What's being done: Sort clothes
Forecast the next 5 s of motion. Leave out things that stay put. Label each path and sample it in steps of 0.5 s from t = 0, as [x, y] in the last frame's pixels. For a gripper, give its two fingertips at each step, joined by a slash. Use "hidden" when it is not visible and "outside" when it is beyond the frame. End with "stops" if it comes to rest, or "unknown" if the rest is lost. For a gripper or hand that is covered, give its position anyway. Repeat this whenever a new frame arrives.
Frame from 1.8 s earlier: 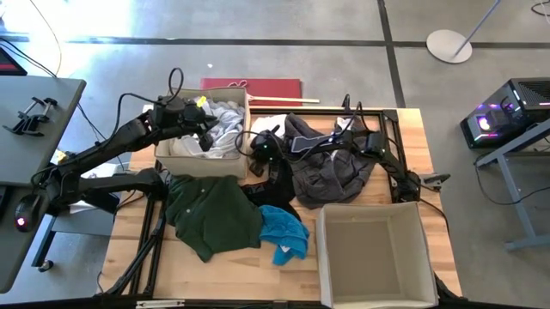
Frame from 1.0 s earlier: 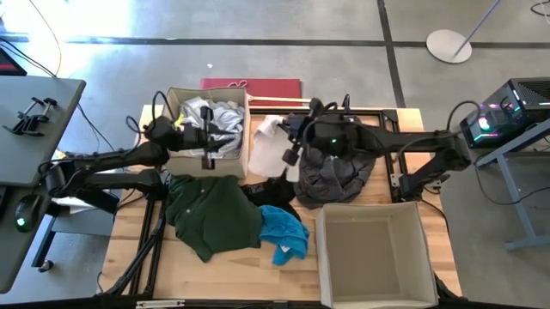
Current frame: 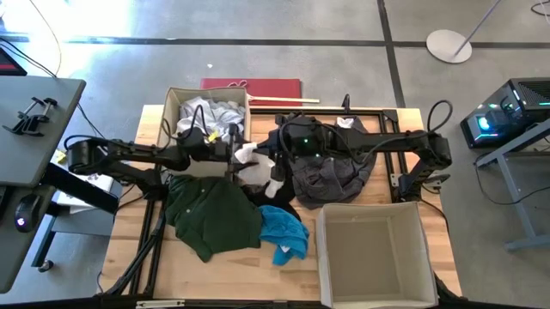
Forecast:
white garment: [258, 168] [256, 166] [229, 120] [210, 130] [206, 136] [206, 136] [206, 136] [212, 128] stops
robot's left gripper: [260, 148]/[259, 164] [259, 161]/[258, 162] [225, 98]/[225, 98] [208, 122]/[208, 122] [214, 121]/[216, 124] [209, 99]/[215, 106] [212, 132]/[214, 134] [202, 116]/[204, 118] [210, 125]/[211, 127] [219, 132]/[220, 134] [229, 133]/[230, 135]
robot's right gripper: [253, 148]/[253, 148] [269, 142]/[271, 135] [304, 151]/[309, 142] [306, 160]/[311, 152] [307, 161]/[311, 152] [307, 161]/[311, 152] [307, 161]/[312, 152] [300, 150]/[305, 142] [266, 178]/[267, 170] [273, 185]/[276, 173] [272, 179]/[273, 178]

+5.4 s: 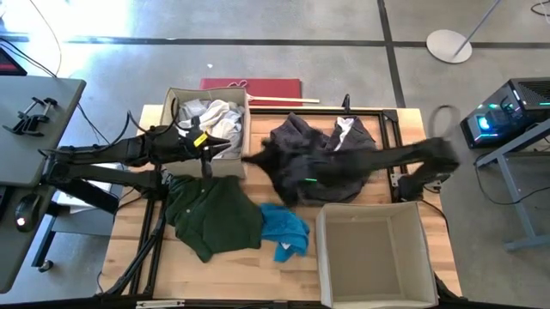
black garment: [275, 168] [301, 195] [327, 222] [353, 249] stops
dark gray garment: [326, 160] [326, 160] [326, 160] [326, 160] [326, 160] [326, 160] [326, 160] [325, 160] [325, 160] [306, 154] [310, 151]
robot's left gripper: [230, 142]/[231, 144] [233, 149]/[234, 152] [235, 149]/[236, 151] [235, 148]/[236, 151] [235, 149]/[235, 152] [235, 149]/[235, 152] [233, 152]/[234, 154] stops
robot's right gripper: [284, 147]/[284, 146] [351, 167]/[351, 166] [369, 227]/[369, 226] [365, 244]/[367, 240] [360, 229]/[365, 223] [307, 171]/[309, 164] [329, 174]/[333, 167] [324, 183]/[331, 172] [325, 185]/[327, 175] [304, 169]/[305, 167] [335, 120]/[337, 118]

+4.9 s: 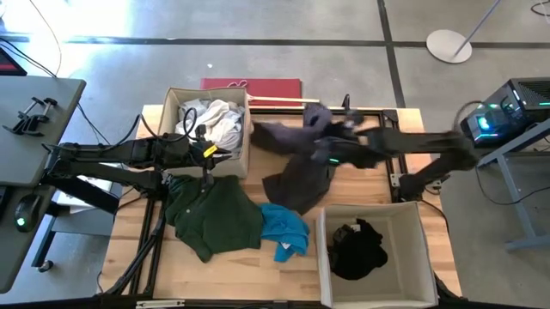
black garment: [357, 250] [357, 250] [357, 250] [356, 253] [356, 259] [356, 261] [356, 261] hidden hidden hidden hidden
dark gray garment: [300, 159] [351, 120] [386, 186] [388, 228] [360, 231] [360, 231] [362, 234] [364, 239] [363, 238] [363, 238] [363, 243]
robot's right gripper: [323, 129]/[325, 127] [371, 92]/[374, 90] [515, 135]/[514, 128] [378, 198]/[377, 193] [374, 230]/[375, 227] [389, 246]/[391, 245] [368, 252]/[369, 251] [372, 246]/[378, 240] [375, 240]/[385, 232] [350, 188]/[360, 180] [357, 239]/[365, 231]

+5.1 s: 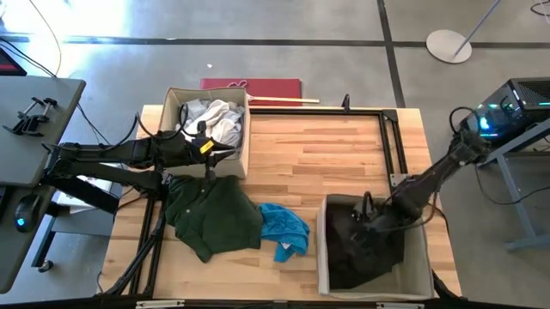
bright blue garment: [285, 230] [285, 230] [285, 230] [285, 230] [285, 230] [285, 230] [278, 205] [265, 164] [240, 130] [204, 127] [213, 131]
robot's left gripper: [235, 149]/[235, 152] [239, 150]/[240, 153] [240, 150]/[240, 153] [240, 151]/[240, 153] [262, 182]/[261, 185] [286, 212]/[279, 221] [282, 210]/[275, 219] [294, 202]/[294, 202] [214, 107]/[214, 107] [197, 122]/[200, 125] [200, 99]/[209, 109]
robot's right gripper: [359, 244]/[368, 237] [362, 251]/[369, 244] [355, 223]/[360, 215] [349, 249]/[353, 242] [336, 233]/[336, 221] [334, 227]/[336, 216] [334, 229]/[337, 219] [332, 221]/[335, 210] [330, 190]/[337, 180] [320, 203]/[327, 192] [320, 204]/[326, 194]

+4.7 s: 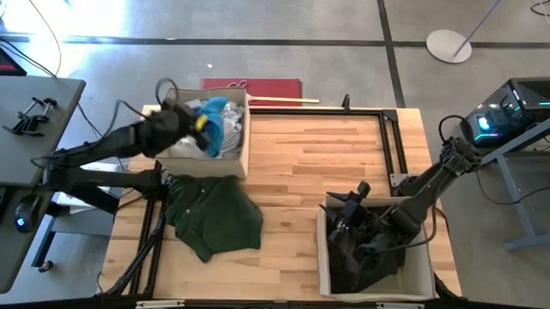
bright blue garment: [211, 125] [214, 135] [214, 138] [214, 134] [213, 128] [214, 128] [213, 130] [213, 126] [210, 129] stops
robot's left gripper: [203, 109]/[210, 116] [199, 100]/[208, 108] [220, 113]/[226, 122] [216, 133]/[220, 140] [215, 131]/[217, 134] [207, 115]/[209, 117] [215, 127]/[216, 128] [213, 117]/[213, 117] [205, 112]/[206, 113] [215, 121]/[218, 128] [211, 128]/[214, 131]

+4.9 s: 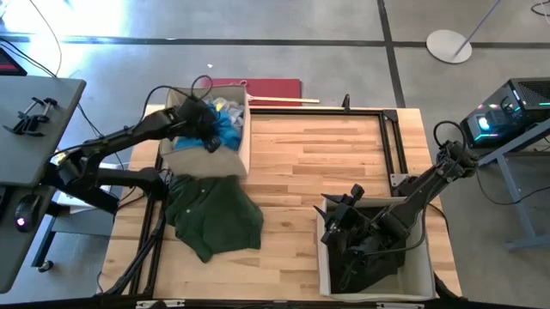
dark green shirt: [213, 215] [213, 215] [213, 215] [213, 215] [214, 216] [215, 216] [216, 217] [236, 224] [257, 224] [258, 203] [251, 207]
robot's left gripper: [211, 132]/[214, 136] [212, 114]/[215, 118] [213, 131]/[215, 134] [209, 120]/[212, 124] [217, 164]/[215, 169] [198, 192]/[200, 196] [202, 203]/[207, 209] [212, 205]/[215, 211] [248, 213]/[248, 214] [249, 190]/[249, 190] [248, 188]/[248, 188]
robot's right gripper: [315, 205]/[321, 195] [315, 205]/[321, 195] [315, 205]/[321, 195] [315, 204]/[321, 194] [315, 204]/[321, 194] [315, 204]/[321, 194] [314, 204]/[321, 194] [315, 204]/[321, 194] [305, 200]/[311, 189] [266, 200]/[267, 180] [247, 209]/[244, 191]

